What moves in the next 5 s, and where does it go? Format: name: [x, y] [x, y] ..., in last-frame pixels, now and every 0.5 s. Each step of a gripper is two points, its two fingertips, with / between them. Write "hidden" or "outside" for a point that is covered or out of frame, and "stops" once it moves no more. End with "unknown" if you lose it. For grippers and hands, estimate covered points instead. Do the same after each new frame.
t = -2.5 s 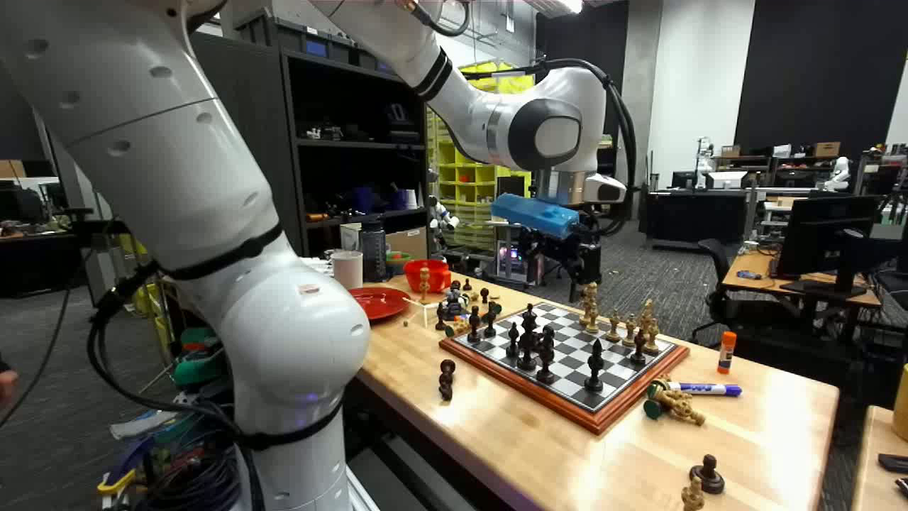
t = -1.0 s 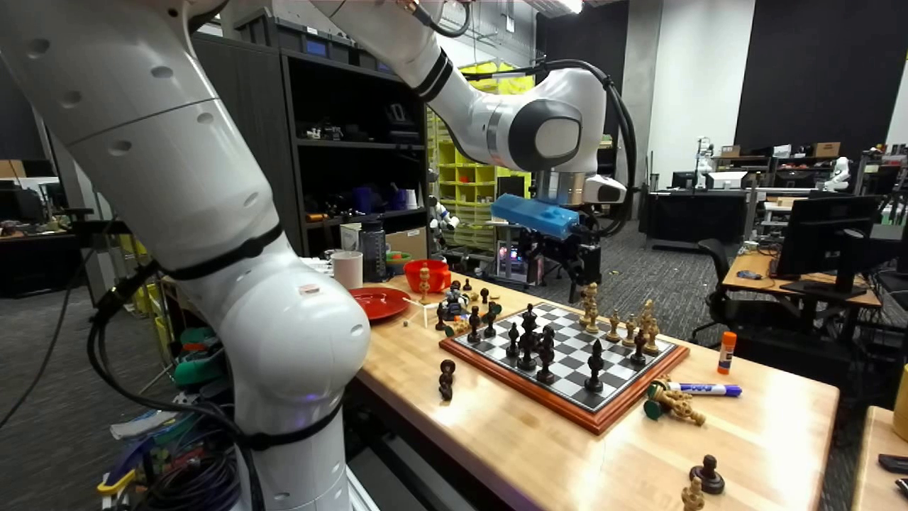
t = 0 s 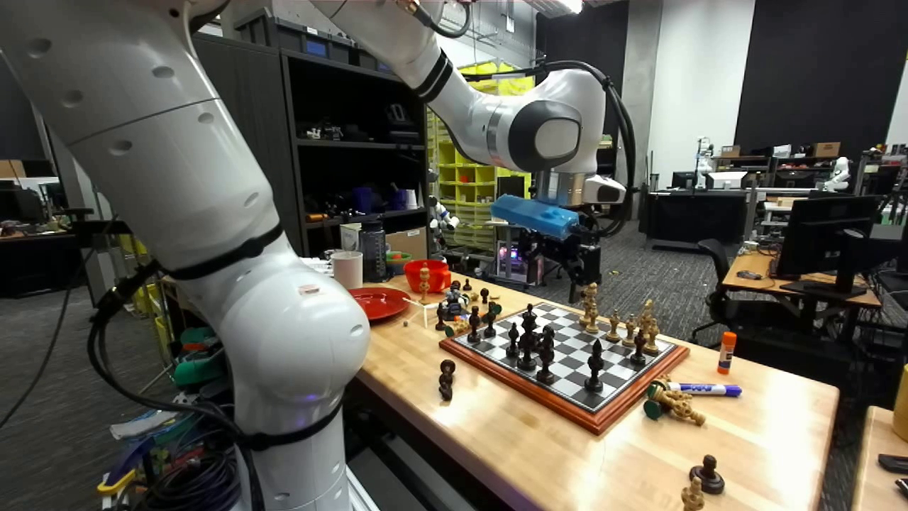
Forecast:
gripper: [572, 303]/[533, 285] [596, 298]/[556, 281] [611, 310]/[570, 297] [610, 323]/[572, 308] [616, 335]/[578, 319] [603, 329]/[563, 316] [560, 318]/[518, 311] [537, 312]/[495, 308] [529, 312]/[485, 310] [531, 309]/[488, 308] [544, 300]/[500, 301]

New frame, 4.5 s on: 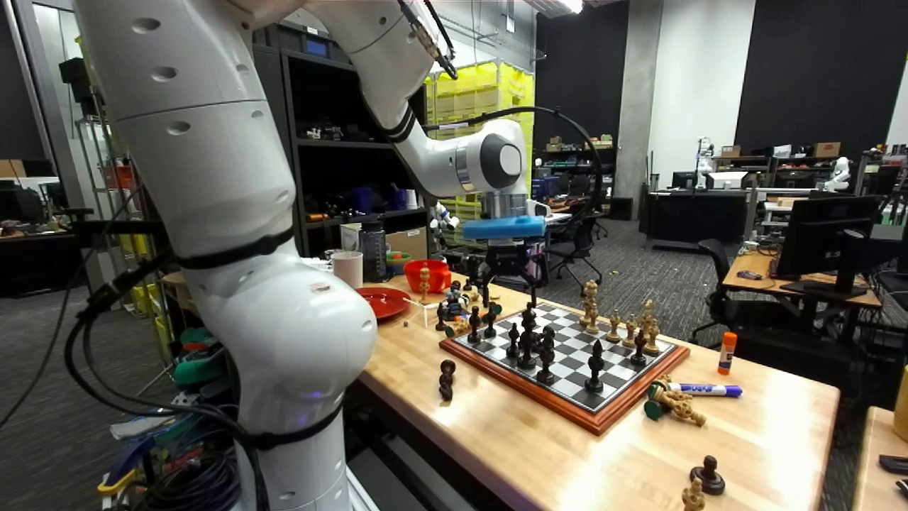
gripper: [532, 309]/[489, 308] [544, 300]/[500, 301] [543, 313]/[499, 313] [542, 324]/[499, 322] [538, 319]/[498, 315] [552, 314]/[516, 309] [577, 317]/[543, 311] [580, 338]/[548, 330] [572, 338]/[542, 328] [559, 344]/[531, 333] [550, 351]/[526, 343]

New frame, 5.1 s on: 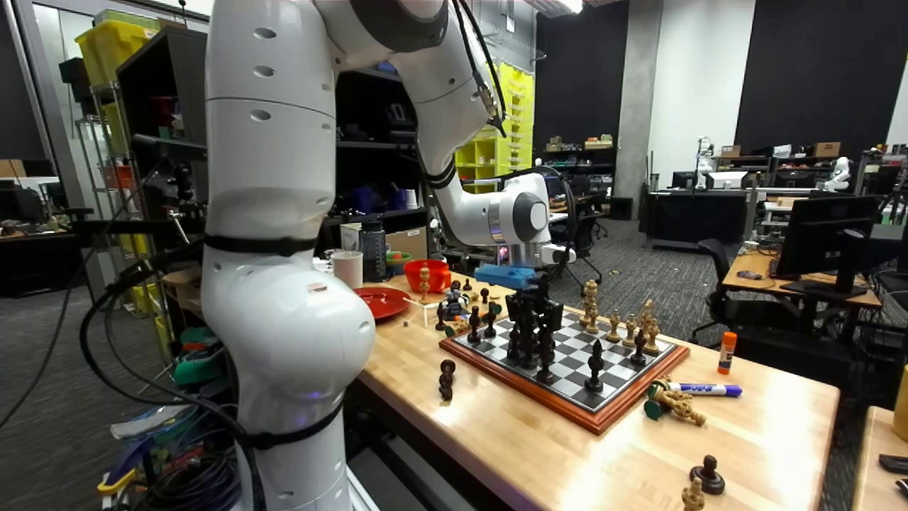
tall black chess piece: [542, 343] [534, 342] [521, 326] [529, 266] [562, 237] [602, 227] [643, 217] [706, 250] [744, 306] [753, 347] [758, 373]
small black chess piece: [535, 342] [529, 340] [515, 324] [524, 264] [557, 236] [597, 227] [637, 217] [699, 250] [737, 303] [748, 342] [754, 367]
gripper: [546, 350]/[526, 343] [542, 348]/[525, 343] [524, 332]/[506, 328] [534, 274]/[516, 274] [597, 215]/[576, 218] [667, 207]/[642, 211] [664, 214]/[639, 217] [729, 249]/[702, 250] [770, 318]/[742, 314] [763, 362]/[736, 351] [772, 389]/[742, 374]

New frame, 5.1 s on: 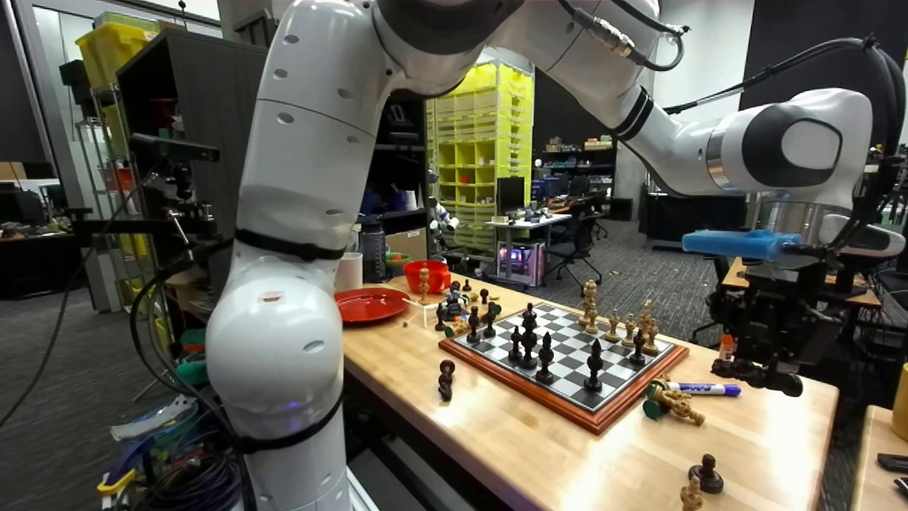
tall black chess piece: [759, 376] [761, 407] [761, 437] [738, 444] [726, 441] [715, 437] stops
small black chess piece: [755, 370] [758, 400] [759, 429] [739, 436] [729, 432] [721, 427] stops
gripper: [772, 390]/[742, 375] [774, 397]/[744, 381] [773, 453]/[744, 430] [751, 462]/[724, 437] [728, 450]/[699, 424] [736, 444]/[685, 407] [743, 408]/[687, 382] [717, 371]/[658, 361] [658, 332]/[606, 334] [611, 283]/[565, 294] [594, 278]/[549, 290]

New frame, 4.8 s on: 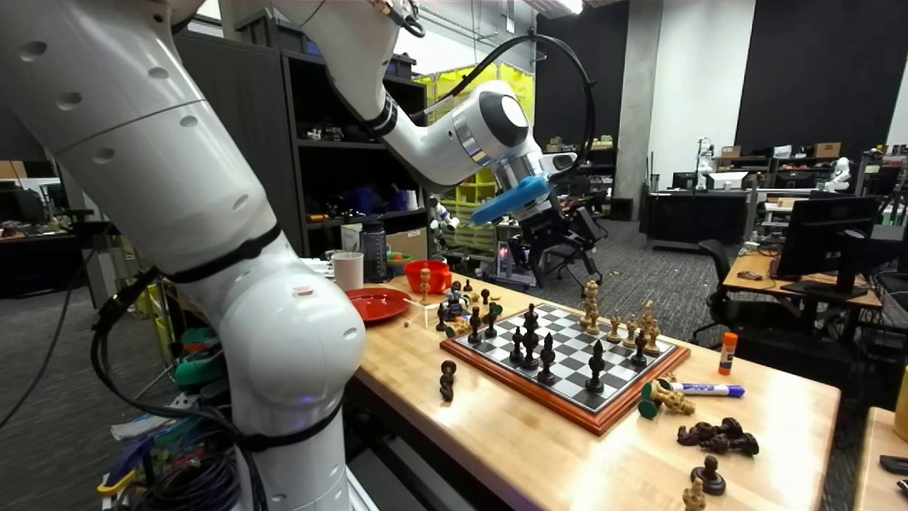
gripper: [593, 275]/[548, 288] [593, 281]/[546, 295] [573, 275]/[528, 292] [552, 290]/[511, 305] [548, 307]/[508, 317] [542, 320]/[501, 326] [538, 327]/[497, 331] [538, 331]/[502, 332] [530, 340]/[516, 340] [525, 339]/[515, 339] [511, 334]/[501, 334]

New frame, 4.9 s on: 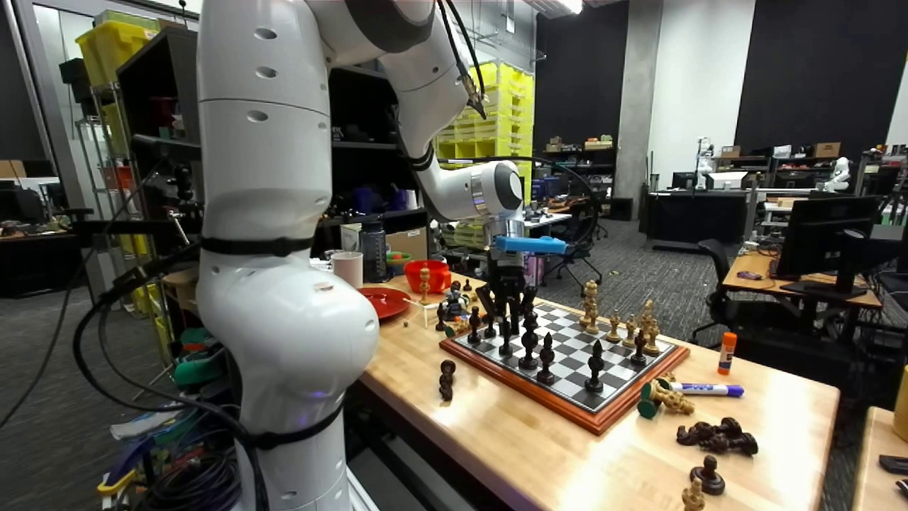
gripper: [515, 335]/[506, 336] [503, 331]/[494, 332] [503, 325]/[495, 327] [508, 323]/[500, 324] [507, 324]/[499, 326] [506, 325]/[497, 327] [503, 324]/[495, 326] [506, 323]/[498, 325] [506, 324]/[498, 326] [511, 321]/[493, 325] [515, 310]/[486, 318]

